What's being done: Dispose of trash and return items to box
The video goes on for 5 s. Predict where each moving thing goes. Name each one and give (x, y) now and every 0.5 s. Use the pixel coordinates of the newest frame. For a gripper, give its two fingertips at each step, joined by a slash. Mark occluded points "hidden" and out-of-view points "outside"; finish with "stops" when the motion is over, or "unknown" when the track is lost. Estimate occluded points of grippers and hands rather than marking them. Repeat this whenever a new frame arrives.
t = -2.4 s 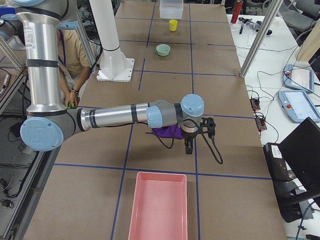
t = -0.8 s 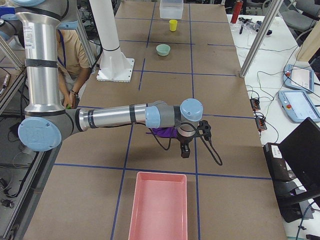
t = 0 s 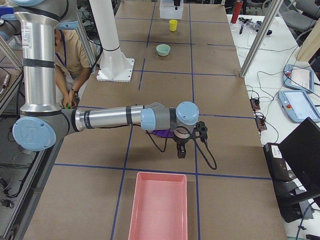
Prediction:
yellow cup: (173, 25) (173, 25) (173, 25) (173, 25) hidden hidden hidden hidden (174, 8) (174, 9) (174, 11)
robot's left gripper: (178, 9)/(175, 12) (175, 19)/(173, 22) (174, 22)/(172, 26) (174, 28)/(173, 29) (176, 22)/(176, 22) (180, 1)/(179, 2) outside (175, 5)/(174, 5) (174, 11)/(174, 11) (174, 12)/(174, 12) (176, 10)/(175, 12)
robot's right gripper: (177, 138)/(180, 155) (177, 138)/(180, 154) (175, 139)/(177, 156) (174, 137)/(176, 154) (174, 134)/(176, 151) (174, 133)/(176, 150) (175, 133)/(176, 150) (175, 133)/(176, 150) (175, 132)/(177, 149) (176, 132)/(178, 148) (176, 131)/(179, 147)

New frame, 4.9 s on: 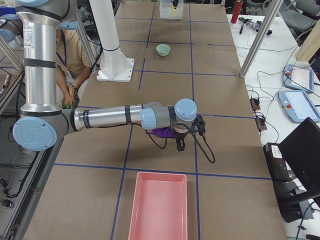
pale green bowl: (163, 50) (163, 50) (163, 50) (163, 50) (163, 50) (163, 50) (163, 50) (163, 50) (164, 50) (168, 46) (175, 32)
purple cloth: (169, 130) (169, 130) (169, 130) (168, 129) (168, 128) (174, 127) (177, 135) (175, 157) (163, 176) (154, 199) (154, 209)
robot's left gripper: (175, 11)/(174, 12) (181, 2)/(180, 4) outside/(182, 0) (180, 8)/(180, 10) (174, 20)/(174, 22) (169, 34)/(170, 36) (166, 44)/(167, 47) (163, 47)/(164, 50) (163, 49)/(163, 51) (165, 48)/(165, 48) (176, 35)/(176, 35)
robot's right gripper: (176, 131)/(179, 147) (175, 128)/(175, 144) (173, 121)/(170, 134) (172, 115)/(167, 126) (169, 117)/(166, 123) (174, 114)/(174, 114) (181, 126)/(181, 126) (178, 144)/(178, 144) (164, 164)/(164, 164) (153, 192)/(153, 192) (155, 203)/(154, 205)

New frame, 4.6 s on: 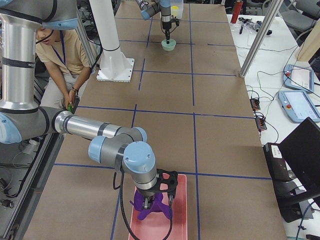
pale green bowl: (169, 45) (177, 28) (183, 16) hidden hidden hidden (171, 5) stops
purple cloth: (151, 205) (154, 210) (157, 214) stops
robot's left gripper: (167, 45)/(167, 46) (178, 31)/(178, 31) (185, 9)/(185, 9) outside outside (173, 1)/(173, 1) (173, 1)/(172, 2) outside outside outside (176, 2)/(174, 6)
robot's right gripper: (153, 198)/(153, 198) (156, 199)/(155, 205) (167, 172)/(165, 190) (178, 141)/(176, 158) (178, 119)/(175, 136) (176, 117)/(174, 133) (176, 117)/(174, 133) (177, 118)/(175, 134) (180, 123)/(177, 139) (173, 132)/(173, 148) (170, 135)/(171, 151)

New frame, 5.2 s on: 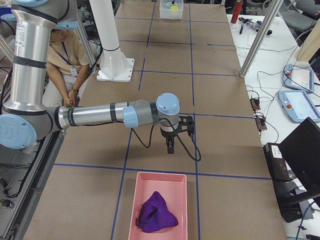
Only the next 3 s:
robot's left gripper: (174, 2)/(172, 6) outside/(173, 0) outside stops
robot's right gripper: (170, 135)/(171, 151) (171, 136)/(172, 152) (171, 138)/(171, 155) (172, 140)/(173, 156) (176, 139)/(178, 155) (176, 138)/(180, 154) (176, 137)/(180, 153)

